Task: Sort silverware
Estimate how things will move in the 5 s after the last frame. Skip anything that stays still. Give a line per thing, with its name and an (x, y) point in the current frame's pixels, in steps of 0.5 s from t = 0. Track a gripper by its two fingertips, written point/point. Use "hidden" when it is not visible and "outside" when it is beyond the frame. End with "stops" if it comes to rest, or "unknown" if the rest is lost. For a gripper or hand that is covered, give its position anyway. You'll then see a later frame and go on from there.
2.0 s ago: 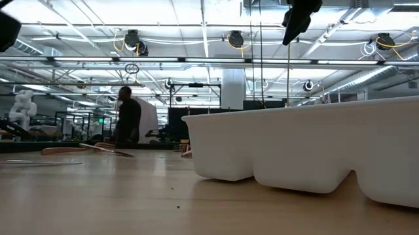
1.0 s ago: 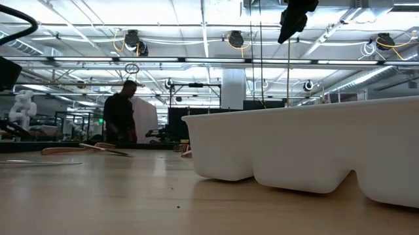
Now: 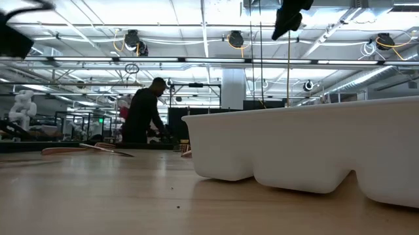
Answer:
copper knife: hidden (82, 58) (209, 30) (227, 29) (245, 28) (224, 40) (211, 49) (211, 55) stops
robot's left gripper: outside (124, 59)/(124, 59) (224, 29)/(225, 29) (283, 23)/(283, 23) (255, 15)/(255, 15) (234, 32)/(234, 32) (220, 37)/(220, 38) (220, 53)/(220, 53) (219, 54)/(219, 55) (222, 57)/(222, 57) (222, 58)/(222, 58)
robot's right gripper: (275, 28)/(273, 37) outside outside outside/(360, 10) (302, 11)/(304, 31) outside/(283, 21) (271, 10)/(276, 30) (257, 15)/(260, 34) (237, 33)/(241, 50) (237, 41)/(241, 57) (234, 41)/(236, 50)

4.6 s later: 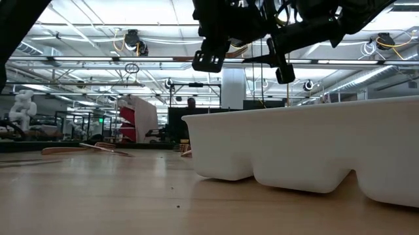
copper knife: (211, 57) (212, 57) (213, 57) (223, 65) (233, 73) (240, 82) (264, 87) (327, 80) (357, 77) hidden hidden
robot's left gripper: (222, 57)/(222, 57) (223, 58)/(223, 58) (225, 60)/(225, 60) (228, 60)/(227, 63) (224, 68)/(224, 71) (188, 74)/(188, 77) (180, 57)/(180, 59) (171, 11)/(173, 11) (170, 7)/(171, 7) (169, 3)/(171, 3) outside
robot's right gripper: (236, 46)/(240, 59) (235, 42)/(236, 52) (238, 55)/(238, 56) (238, 58)/(238, 58) (242, 67)/(242, 67) (251, 83)/(251, 83) (275, 98)/(275, 98) (339, 69)/(339, 69) (357, 81)/(357, 81) (380, 104)/(380, 104) (399, 125)/(399, 125)

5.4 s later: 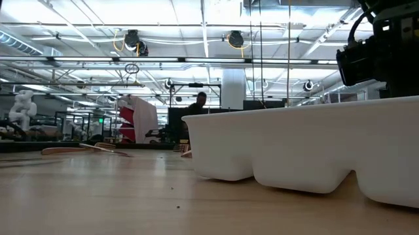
robot's right gripper: (399, 121)/(401, 130) (393, 124)/(395, 134) (376, 102)/(376, 109) (263, 71)/(265, 74) (213, 101)/(214, 101) (209, 105)/(207, 105) (210, 132)/(208, 132) (205, 139)/(204, 137) (208, 147)/(208, 146) (208, 145)/(208, 145) (207, 129)/(207, 129)

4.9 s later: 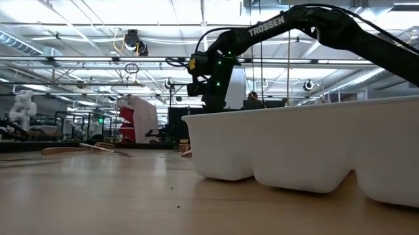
robot's right gripper: (206, 128)/(206, 128) (208, 135)/(207, 133) (210, 143)/(209, 142) (217, 143)/(217, 143) (210, 136)/(209, 135) (212, 147)/(210, 144) (207, 147)/(207, 145) (209, 145)/(209, 144) (218, 143)/(218, 143) (221, 142)/(221, 142) (241, 127)/(240, 127)

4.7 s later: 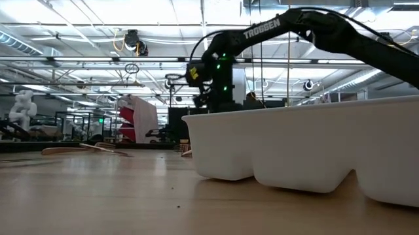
copper fork: hidden hidden hidden hidden hidden hidden hidden (317, 28) (347, 34) (369, 57) (386, 71)
robot's right gripper: (225, 134)/(224, 134) (240, 131)/(240, 130) (246, 148)/(244, 147) (241, 150)/(241, 150) (245, 141)/(245, 141) (238, 84)/(238, 84) (296, 37)/(296, 37) (316, 28)/(316, 28) (353, 14)/(353, 14) (385, 30)/(385, 30) (376, 78)/(376, 78)

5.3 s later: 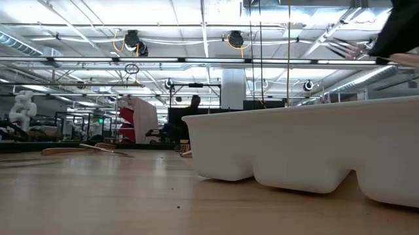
robot's right gripper: (375, 59)/(375, 59) outside outside outside outside outside (271, 0)/(271, 1) outside outside outside outside

